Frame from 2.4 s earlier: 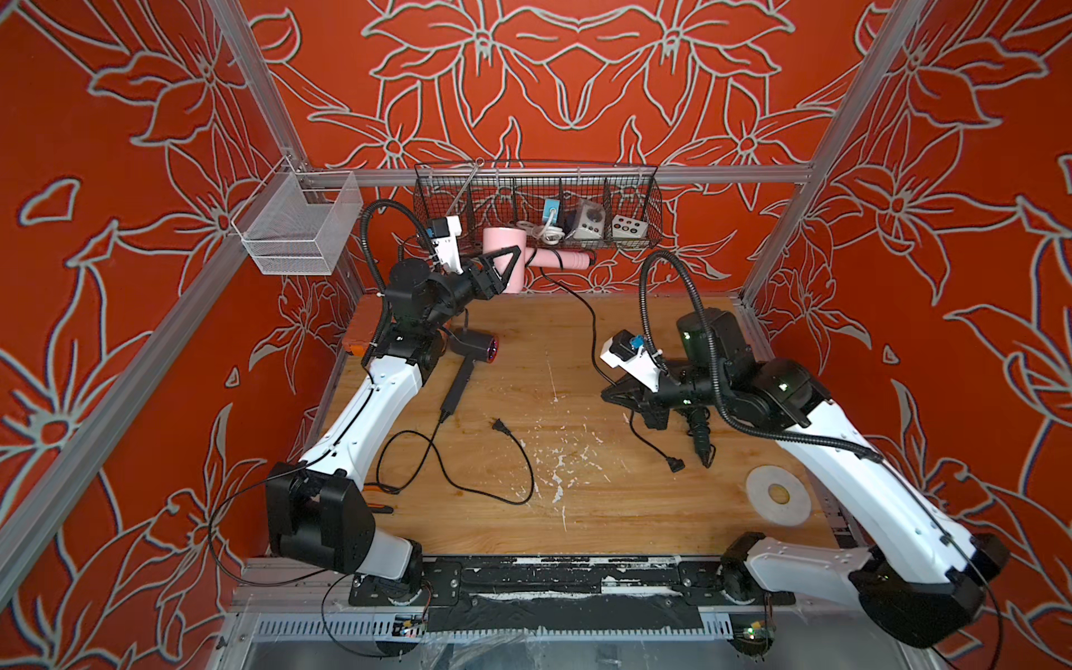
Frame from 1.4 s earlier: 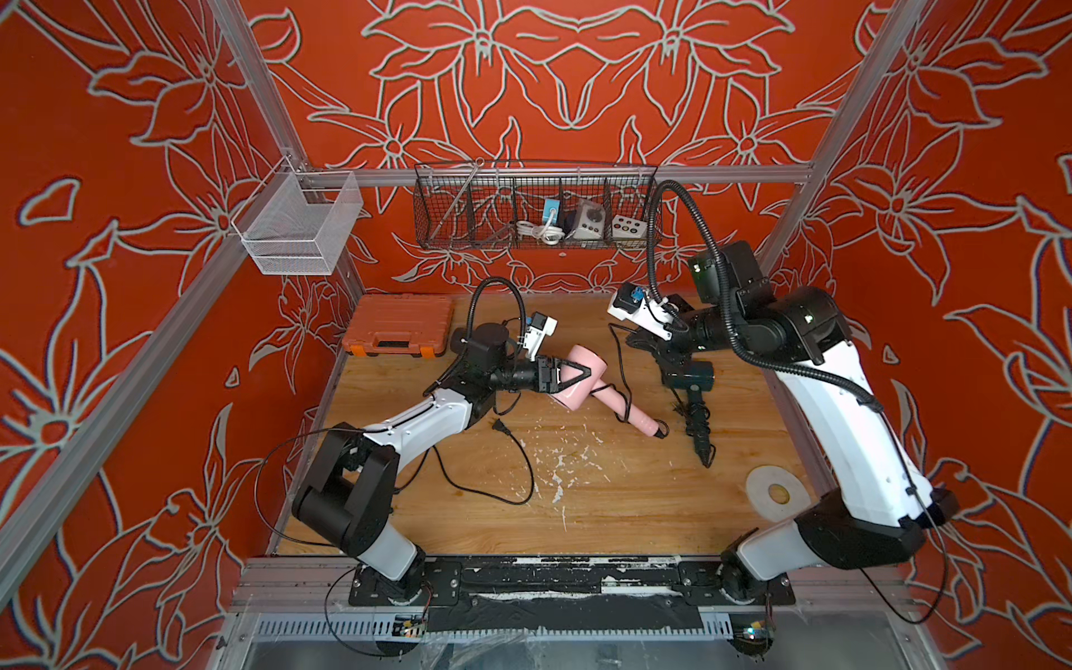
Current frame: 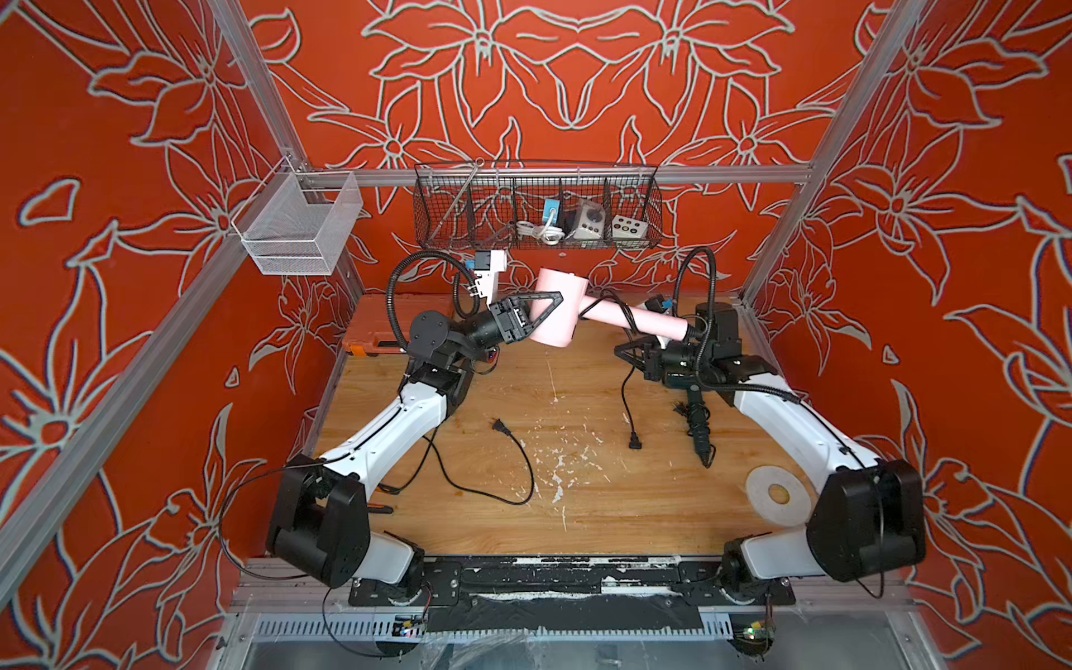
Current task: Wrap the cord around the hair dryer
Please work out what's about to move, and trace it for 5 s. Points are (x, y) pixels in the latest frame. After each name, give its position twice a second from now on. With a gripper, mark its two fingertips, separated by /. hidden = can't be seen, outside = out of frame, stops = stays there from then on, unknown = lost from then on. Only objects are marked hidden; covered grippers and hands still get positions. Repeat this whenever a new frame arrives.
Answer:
pink hair dryer: (593, 313) (572, 303) (559, 308) (561, 335) (570, 360) (572, 363) (568, 353) (565, 350) stops
black power cord: (626, 352) (612, 358) (608, 356) (615, 355) (610, 371) (616, 376) (620, 370) (613, 368) (611, 368) (606, 368) (601, 363)
robot's left gripper: (561, 294)/(560, 296) (534, 280)/(543, 277) (525, 299)/(542, 298) (528, 320)/(545, 325) (541, 347)/(553, 354) (544, 347)/(554, 349) (538, 338)/(548, 333) stops
robot's right gripper: (616, 350)/(617, 349) (597, 366)/(598, 365) (605, 366)/(606, 365) (625, 338)/(626, 336) (608, 338)/(609, 335) (599, 370)/(608, 348) (610, 360)/(626, 334) (620, 351)/(638, 324) (626, 363)/(643, 329) (593, 393)/(604, 358) (588, 378)/(593, 363)

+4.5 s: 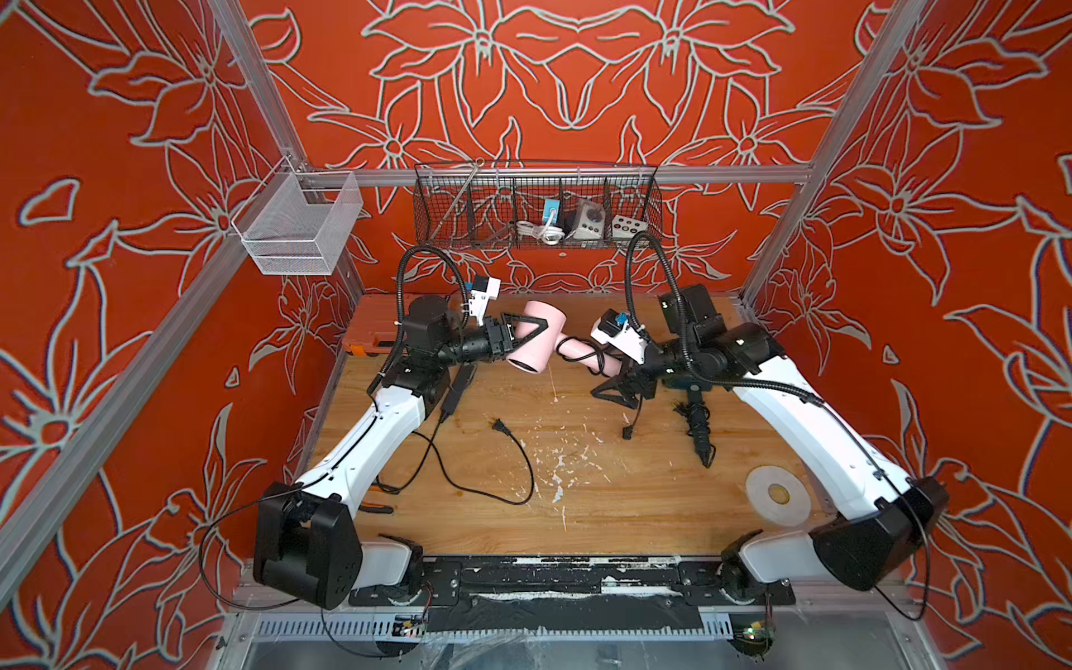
pink hair dryer: (563, 345) (561, 345) (558, 363) (565, 375) (565, 376) (567, 376) (564, 370) (556, 354) (557, 343) (557, 331) (558, 321)
black power cord: (606, 368) (601, 363) (610, 380) (611, 387) (611, 388) (612, 388) (605, 377) (595, 356) (598, 344) (601, 333) (603, 323)
robot's left gripper: (536, 332)/(545, 325) (537, 334)/(545, 326) (538, 353)/(546, 351) (548, 368)/(557, 371) (557, 379)/(569, 386) (561, 384)/(570, 389) (553, 376)/(564, 379) (535, 360)/(544, 359) (537, 345)/(543, 343) (539, 337)/(542, 335) (539, 334)/(542, 331)
robot's right gripper: (593, 393)/(604, 358) (588, 378)/(593, 363) (597, 387)/(600, 370) (605, 402)/(606, 384) (601, 401)/(602, 383) (604, 399)/(605, 381) (606, 385)/(618, 337) (651, 366)/(681, 328) (638, 391)/(663, 365) (620, 378)/(636, 354) (605, 380)/(614, 361)

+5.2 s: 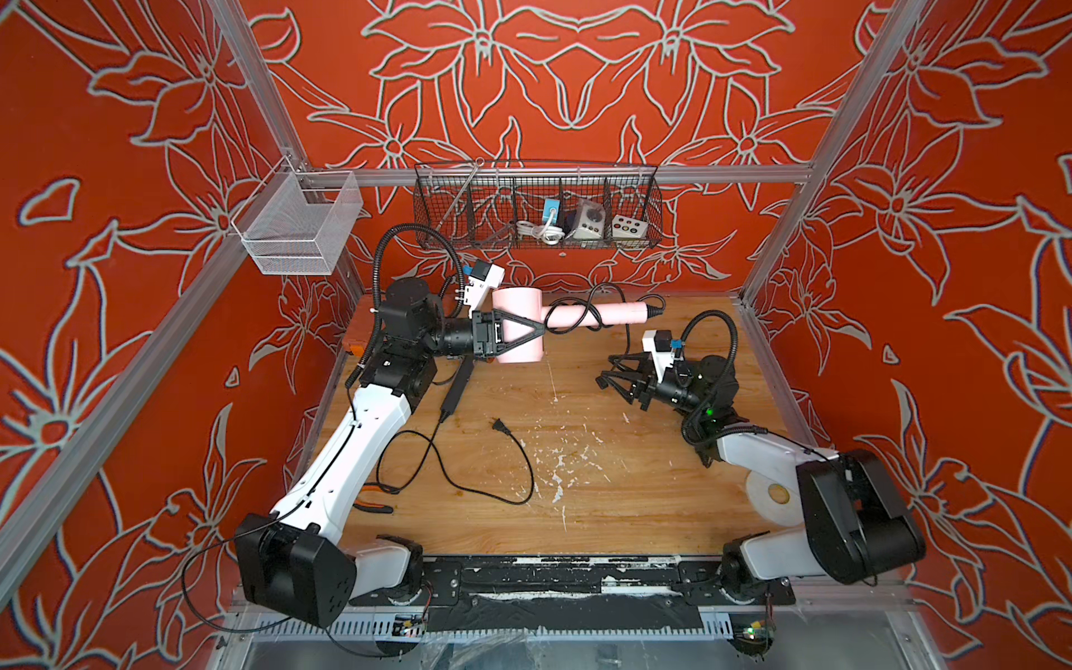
pink hair dryer: (558, 320) (558, 317) (573, 310) (556, 305) (544, 322) (556, 357) (569, 375) (581, 393) (583, 373) (574, 343) (567, 341)
black power cord: (603, 322) (603, 318) (600, 320) (583, 328) (574, 340) (588, 360) (597, 373) (606, 385) (607, 367) (599, 344) (593, 347)
robot's left gripper: (539, 333)/(542, 330) (539, 330)/(542, 327) (553, 322)/(554, 315) (541, 317)/(546, 306) (527, 331)/(541, 324) (539, 363)/(558, 362) (560, 408)/(574, 417) (568, 408)/(571, 426) (564, 376)/(567, 393) (556, 347)/(565, 355) (545, 344)/(559, 347)
robot's right gripper: (602, 374)/(609, 360) (600, 364)/(601, 361) (570, 395)/(572, 392) (566, 432)/(568, 428) (601, 427)/(603, 422) (619, 400)/(621, 394) (628, 357)/(630, 352) (620, 364)/(622, 360) (611, 366)/(613, 363) (605, 382)/(606, 380) (594, 413)/(596, 410)

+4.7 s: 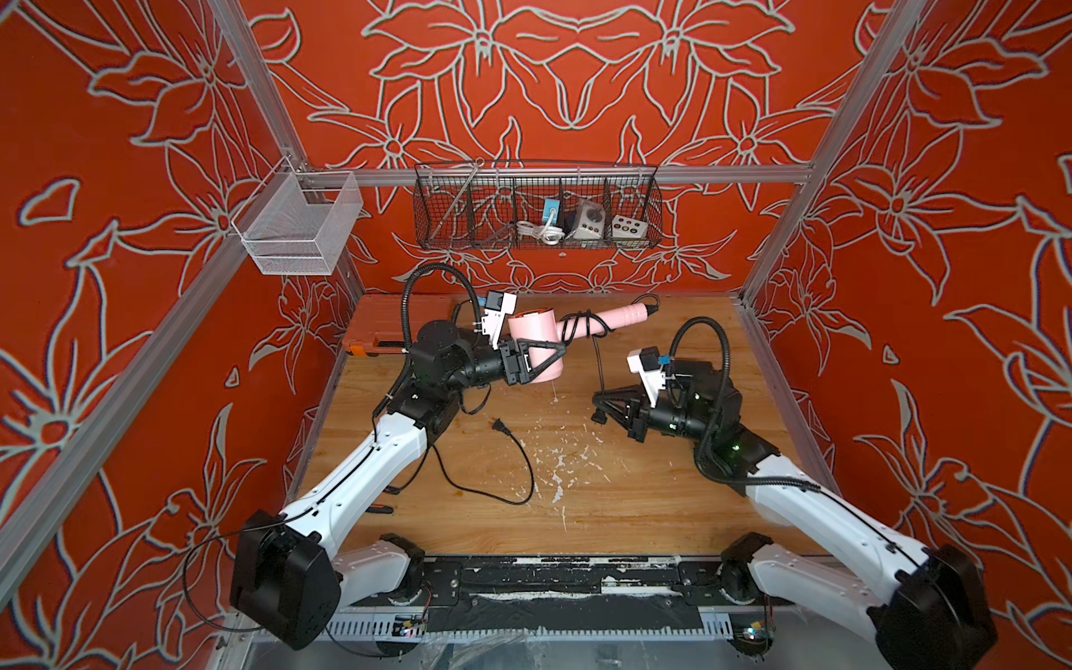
pink hair dryer: (569, 335) (566, 345) (574, 380) (581, 411) (572, 432) (586, 439) (598, 438) (596, 434) stops
black power cord: (595, 338) (591, 353) (598, 385) (604, 412) (593, 435) (604, 442) (616, 440) stops
robot's left gripper: (550, 341)/(562, 346) (544, 347)/(560, 351) (546, 371)/(565, 379) (557, 411)/(576, 426) (548, 436)/(568, 448) (560, 434)/(577, 448) (573, 430)/(587, 446) (568, 428)/(581, 439) stops
robot's right gripper: (593, 399)/(595, 397) (596, 420)/(598, 417) (612, 412)/(614, 407) (611, 386)/(613, 382) (585, 414)/(586, 410) (583, 417)/(588, 403) (585, 417)/(591, 400) (586, 419)/(594, 400) (586, 420)/(594, 402) (596, 404)/(609, 388) (599, 401)/(615, 384)

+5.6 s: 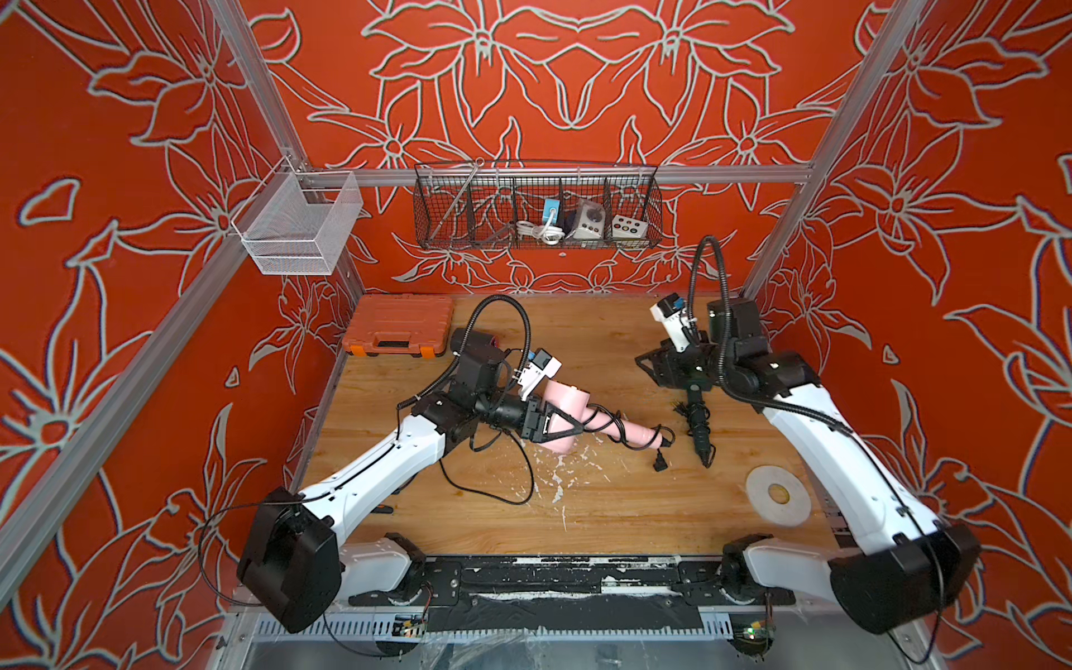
pink hair dryer: (593, 424) (588, 399) (582, 375) (581, 369) (581, 370) (581, 375) (586, 386) (608, 412) (625, 419) (605, 387) (604, 384)
black power cord: (628, 432) (624, 405) (620, 377) (620, 371) (620, 372) (620, 376) (624, 383) (643, 404) (648, 415) (633, 387) (631, 386)
robot's left gripper: (568, 420)/(580, 428) (561, 387)/(570, 394) (557, 372)/(565, 378) (558, 371)/(564, 377) (559, 372)/(564, 377) (559, 376)/(564, 380) (557, 384)/(564, 388) (583, 411)/(591, 418) (598, 417)/(606, 425) (584, 389)/(589, 394) (584, 391)/(587, 396)
robot's right gripper: (636, 360)/(662, 346) (702, 349)/(735, 346) (674, 396)/(698, 392) (645, 401)/(660, 388) (649, 379)/(653, 376) (647, 361)/(650, 358) (661, 349)/(665, 346) (627, 336)/(631, 332) (601, 366)/(603, 363) (601, 390)/(605, 385) (610, 384)/(621, 369)

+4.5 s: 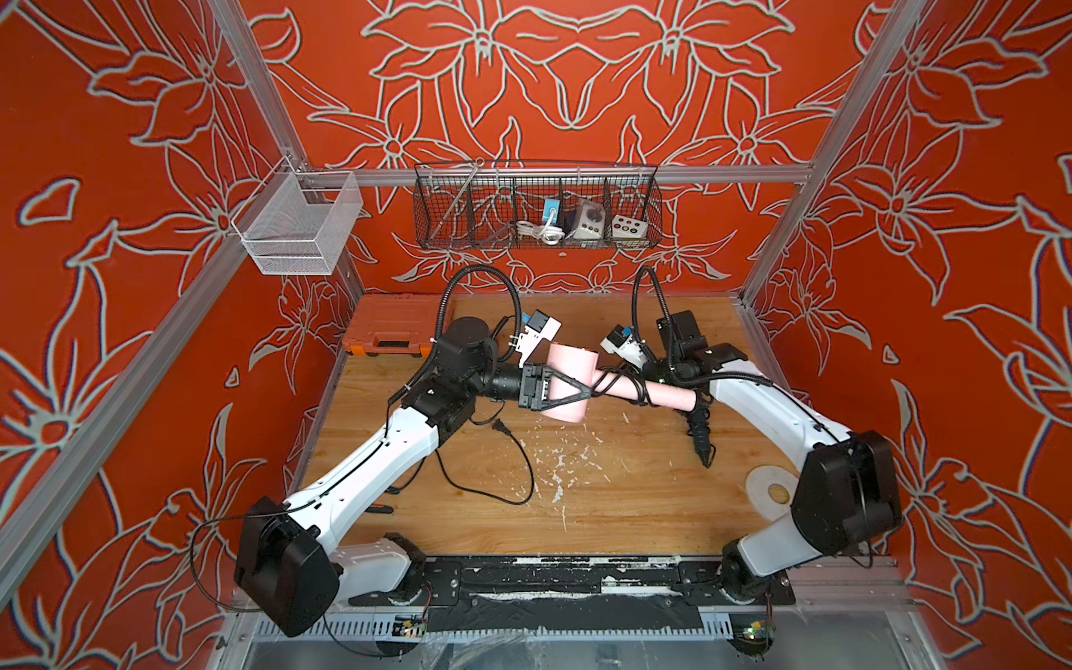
pink hair dryer: (605, 387) (604, 384) (602, 381) (601, 379) (593, 363) (586, 350) (587, 347) (588, 344) (592, 342) (596, 344) (589, 363)
black power cord: (633, 387) (631, 386) (629, 385) (626, 384) (625, 367) (623, 353) (623, 350) (623, 348) (625, 346) (625, 349) (616, 367)
robot's left gripper: (584, 389)/(589, 394) (584, 391)/(587, 396) (584, 395)/(586, 398) (577, 378)/(581, 379) (570, 365)/(574, 364) (564, 355)/(567, 351) (565, 354)/(567, 349) (565, 352)/(566, 347) (574, 354)/(573, 343) (576, 348)/(576, 338) (569, 362)/(577, 355)
robot's right gripper: (601, 390)/(605, 385) (610, 384)/(621, 369) (620, 387)/(633, 368) (625, 394)/(640, 372) (627, 391)/(655, 364) (645, 375)/(674, 350) (641, 371)/(660, 348) (649, 361)/(650, 358) (631, 355)/(633, 353) (611, 390)/(613, 388) (620, 420)/(622, 417)

